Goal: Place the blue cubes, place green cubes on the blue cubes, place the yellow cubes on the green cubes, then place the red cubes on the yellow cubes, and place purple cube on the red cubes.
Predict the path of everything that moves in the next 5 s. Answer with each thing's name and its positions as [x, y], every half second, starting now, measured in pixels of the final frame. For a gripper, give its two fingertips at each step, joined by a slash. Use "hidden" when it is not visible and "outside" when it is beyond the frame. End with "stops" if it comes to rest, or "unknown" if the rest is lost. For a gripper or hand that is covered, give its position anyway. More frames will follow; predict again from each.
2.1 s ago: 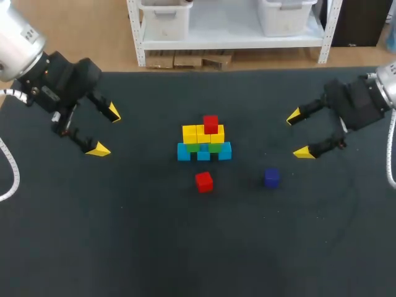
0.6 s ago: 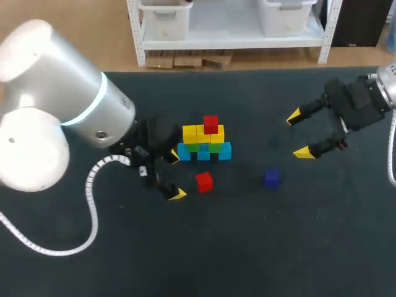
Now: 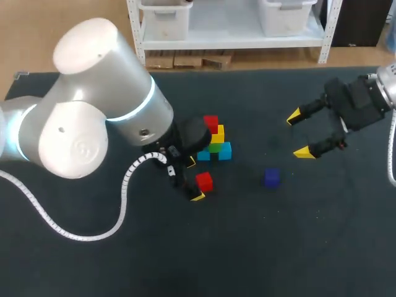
red cube: [204, 182] [204, 182] [204, 184] [196, 173] [183, 155] [173, 137] [177, 124] [184, 121] [190, 121] [194, 121] [195, 121]
robot's left gripper: [191, 165]/[199, 196] [195, 168]/[205, 198] [199, 177]/[204, 190] [197, 175]/[198, 185] [174, 158]/[173, 169] [169, 128]/[167, 139] [175, 114]/[174, 124] [180, 114]/[179, 124] [188, 115]/[187, 124] [191, 114]/[190, 123] [192, 114]/[191, 123]

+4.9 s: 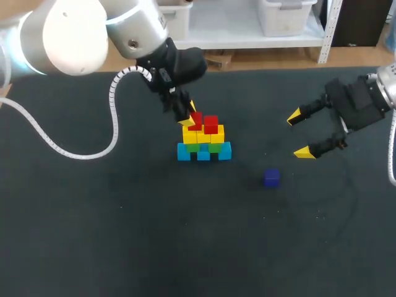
robot's left gripper: [192, 114]/[191, 123] [193, 114]/[192, 123] [193, 115]/[193, 124] [193, 116]/[193, 125] [193, 117]/[193, 125] [194, 118]/[194, 126] [194, 117]/[193, 127] [191, 100]/[188, 127] [157, 91]/[149, 121] [111, 94]/[101, 126] [95, 95]/[82, 128]

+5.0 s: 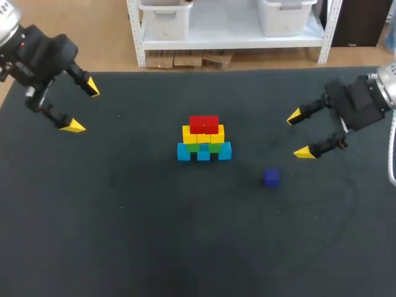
purple cube: [271, 178] [271, 178] [271, 178] [271, 178] [271, 177] [269, 166] [262, 130] [241, 106] [223, 104] [209, 111] [206, 113]
robot's right gripper: [296, 153]/[290, 123] [284, 173]/[280, 142] [287, 192]/[287, 160] [278, 191]/[276, 160] [276, 184]/[274, 171] [271, 173]/[270, 162] [269, 131]/[269, 121] [242, 107]/[241, 97] [223, 108]/[223, 98] [211, 115]/[210, 106] [209, 116]/[208, 107]

